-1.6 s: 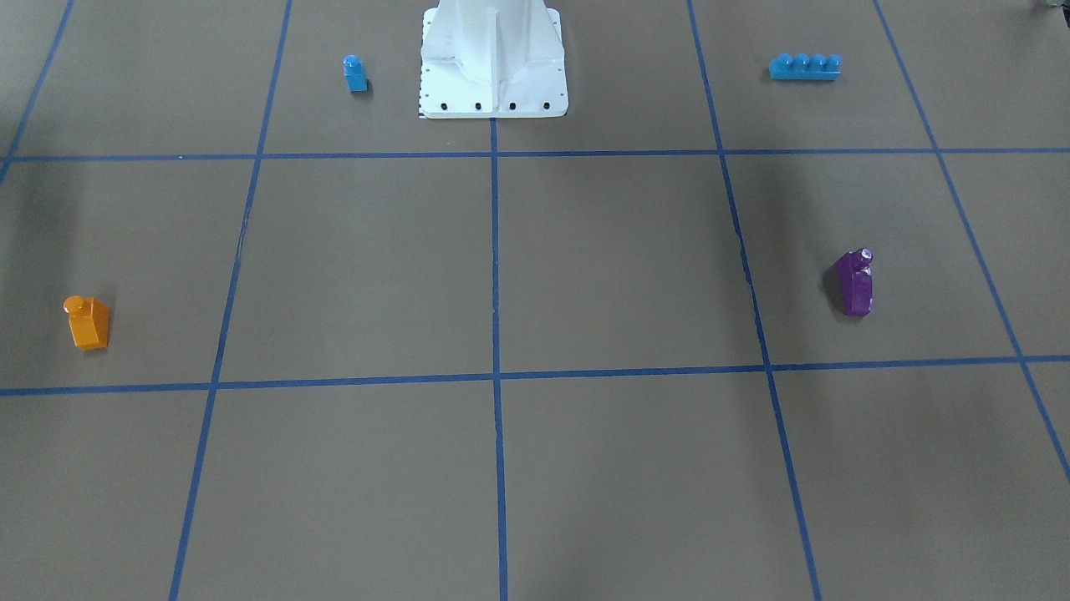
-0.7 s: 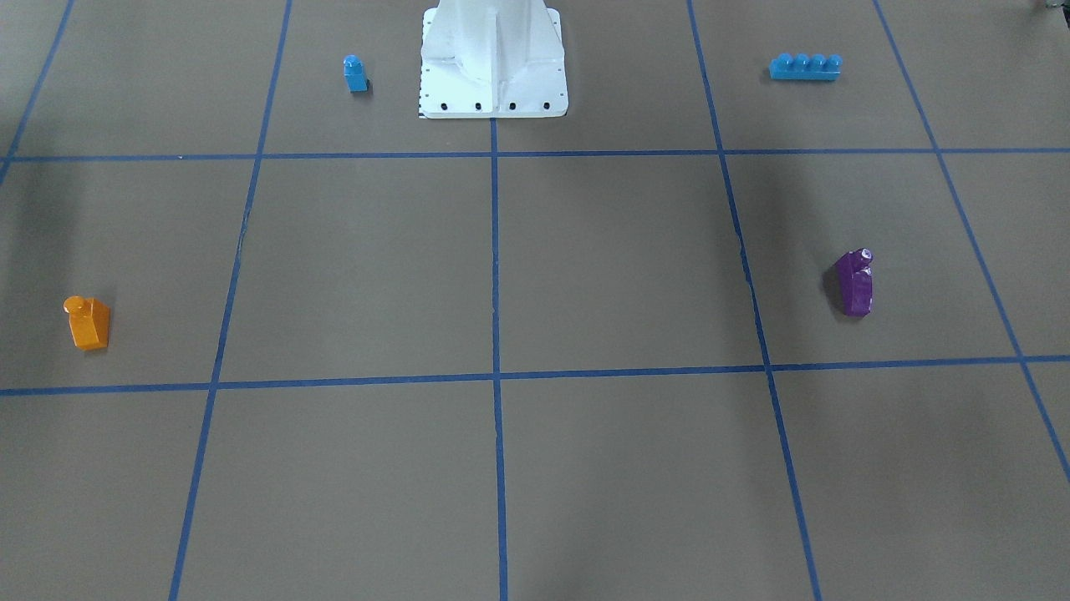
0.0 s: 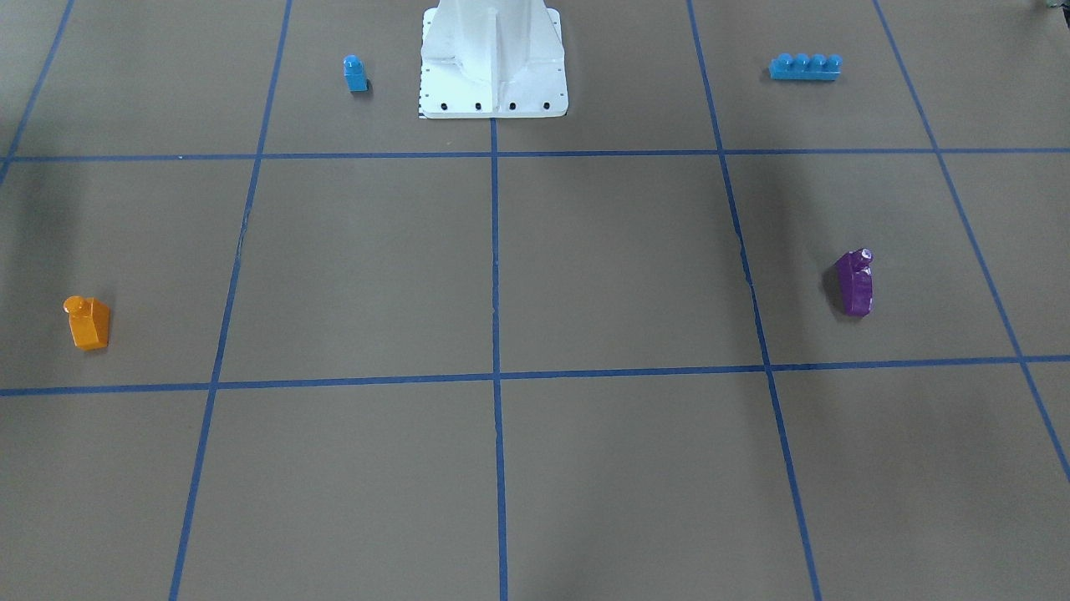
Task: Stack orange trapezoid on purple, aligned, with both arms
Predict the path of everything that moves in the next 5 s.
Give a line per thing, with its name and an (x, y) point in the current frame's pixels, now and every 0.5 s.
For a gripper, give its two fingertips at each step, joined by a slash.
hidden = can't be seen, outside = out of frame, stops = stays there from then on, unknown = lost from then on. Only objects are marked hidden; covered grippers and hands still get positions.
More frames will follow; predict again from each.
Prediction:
purple trapezoid block: (854, 282) (854, 282) (854, 282) (854, 282) (854, 282) (789, 282) (717, 282) (643, 277) (569, 271) (495, 265) (494, 263)
robot's left gripper: outside outside/(1043, 260) (972, 284)/(914, 275) (894, 276)/(841, 271) (872, 275)/(825, 269) (843, 271)/(823, 269) (727, 268)/(706, 266) (562, 253)/(541, 251) (508, 251)/(487, 250) stops

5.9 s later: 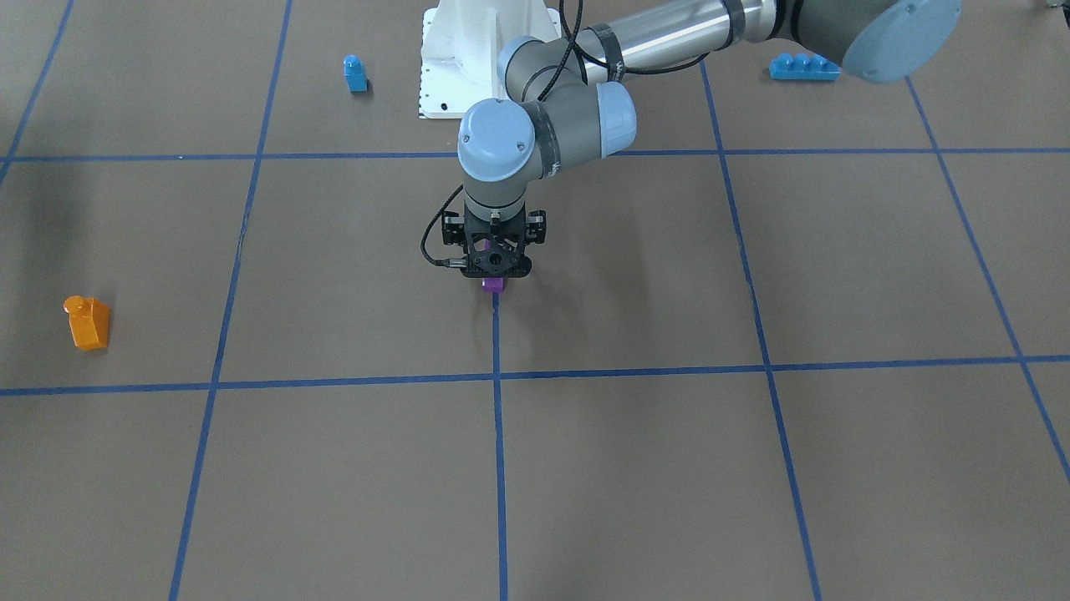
orange trapezoid block: (87, 322) (87, 322) (87, 322) (87, 322) (87, 322) (117, 318) (198, 307) (279, 296) (352, 281) (409, 259) (466, 237)
robot's left gripper: (516, 247)/(470, 247) (537, 268)/(477, 270) (544, 275)/(483, 277) (545, 275)/(484, 277) (544, 275)/(484, 277) (545, 276)/(485, 278) (584, 286)/(522, 286) (707, 298)/(645, 291) (825, 301)/(763, 290) (852, 297)/(789, 287) (853, 294)/(791, 284)
robot's right gripper: outside (23, 275)/outside (84, 285)/(17, 294) (106, 295)/(41, 304) (116, 307)/(52, 317) (105, 312)/(70, 317) (117, 309)/(94, 313) (226, 301)/(202, 304) (399, 262)/(376, 263) (480, 235)/(457, 235) (496, 222)/(475, 222)

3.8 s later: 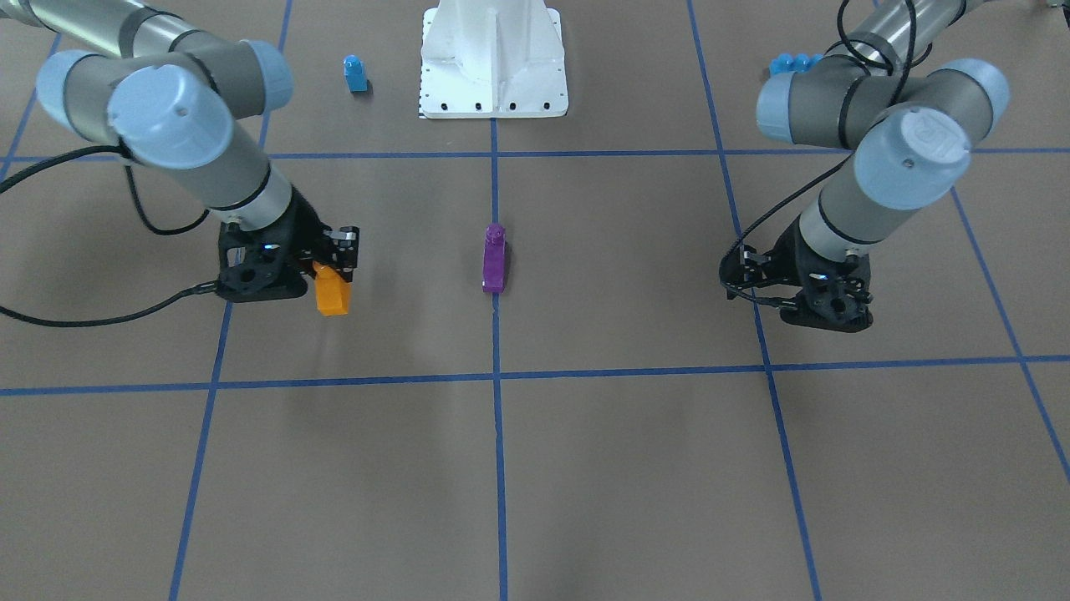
orange trapezoid block: (331, 289) (388, 267) (445, 245) (488, 229) stops
robot's left gripper: (792, 302)/(730, 292) (849, 297)/(786, 287) (853, 295)/(790, 286) stops
robot's right gripper: (344, 278)/(321, 280) (463, 240)/(440, 241) (492, 226)/(470, 226) (499, 225)/(477, 225) stops

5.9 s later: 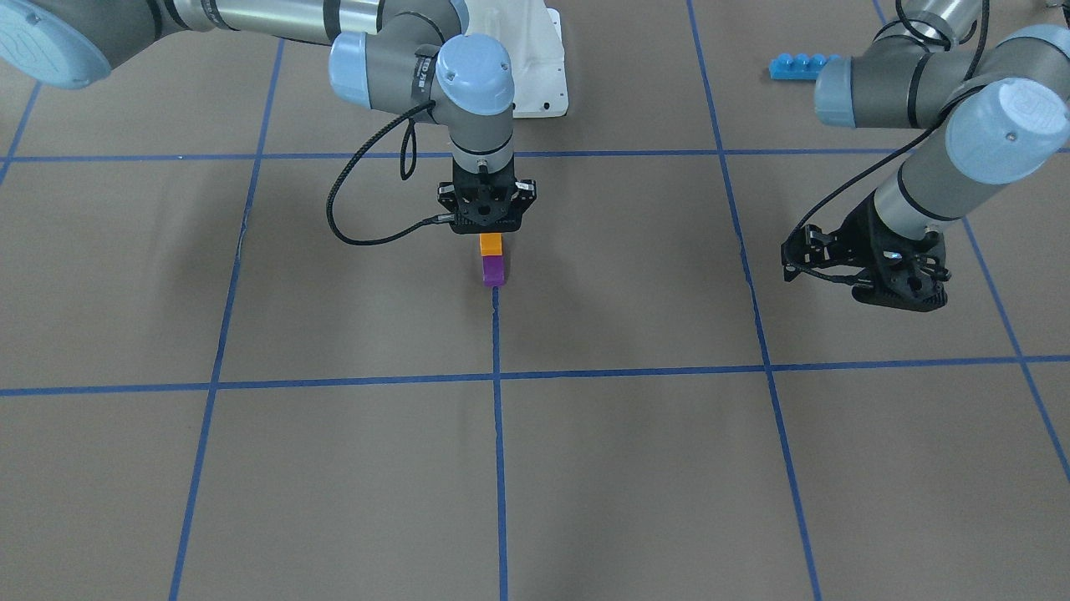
robot's left gripper: (850, 285)/(787, 275) (850, 285)/(786, 275) (851, 285)/(787, 275) (911, 286)/(845, 275) (1054, 277)/(984, 263) outside outside stops
robot's right gripper: (499, 227)/(478, 228) (518, 222)/(464, 225) (481, 210)/(417, 208) (304, 235)/(233, 227) (49, 264)/outside outside outside outside outside outside outside

